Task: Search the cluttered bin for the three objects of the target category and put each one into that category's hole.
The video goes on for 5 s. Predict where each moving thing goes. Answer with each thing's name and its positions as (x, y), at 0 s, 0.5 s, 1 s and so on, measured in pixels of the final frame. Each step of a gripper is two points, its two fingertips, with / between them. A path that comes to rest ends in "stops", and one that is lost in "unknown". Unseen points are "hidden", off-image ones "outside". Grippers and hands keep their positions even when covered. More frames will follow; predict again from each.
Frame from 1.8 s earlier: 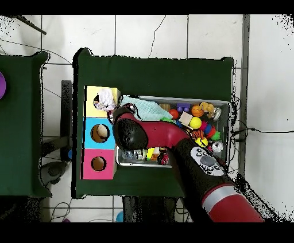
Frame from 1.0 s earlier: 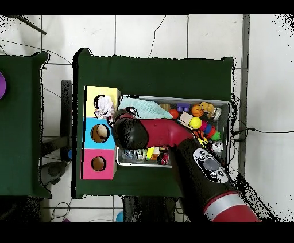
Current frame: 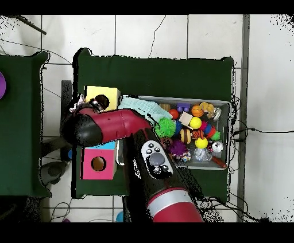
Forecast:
crumpled white paper: (79, 104) (84, 100) (94, 99) (99, 98) (98, 99) (98, 101) (96, 102) (96, 102) (99, 101) stops
gripper: (87, 103)/(87, 103) (98, 98)/(98, 98) (109, 94)/(109, 94) (112, 92)/(112, 92) (112, 96)/(112, 96) (113, 100)/(113, 100) (113, 100)/(113, 100) (109, 102)/(109, 102) (110, 98)/(110, 98) (113, 95)/(113, 95) (100, 95)/(100, 95)

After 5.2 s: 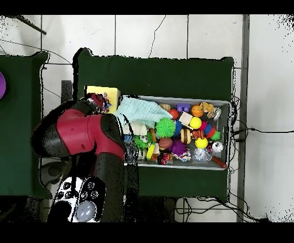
gripper: (97, 95)/(97, 95) (97, 96)/(97, 96) (103, 97)/(103, 97) (109, 96)/(109, 96) (107, 88)/(107, 88) (100, 87)/(100, 87) (99, 87)/(99, 87) (99, 88)/(99, 88) (99, 88)/(99, 88) (100, 92)/(100, 92) (101, 98)/(101, 98)

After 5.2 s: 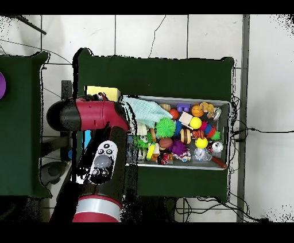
gripper: (101, 98)/(101, 98) (102, 99)/(102, 99) (103, 99)/(103, 99) (104, 99)/(104, 99) (105, 99)/(105, 99) (108, 99)/(108, 99) (107, 98)/(107, 98) (107, 95)/(107, 95) stops

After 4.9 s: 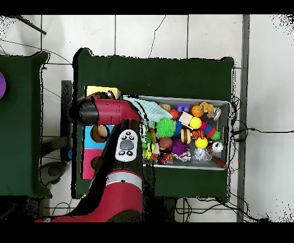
gripper: (106, 95)/(107, 95) (106, 95)/(107, 95) (106, 95)/(107, 95) (106, 96)/(107, 95) (104, 98)/(107, 97) (101, 101)/(107, 98) (101, 101)/(107, 98) (103, 100)/(103, 100) (102, 99)/(102, 99) (100, 100)/(101, 99) (98, 101)/(105, 98)

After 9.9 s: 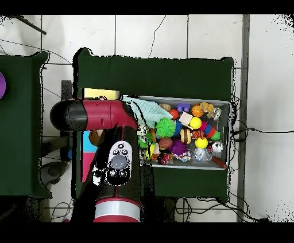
gripper: (97, 106)/(104, 102) (96, 109)/(103, 105) (96, 102)/(96, 102) (93, 97)/(93, 97) (95, 96)/(95, 96) (100, 92)/(100, 92) (102, 82)/(102, 82) (98, 89)/(98, 89) (92, 97)/(92, 97) (88, 101)/(88, 101) (88, 104)/(88, 104)

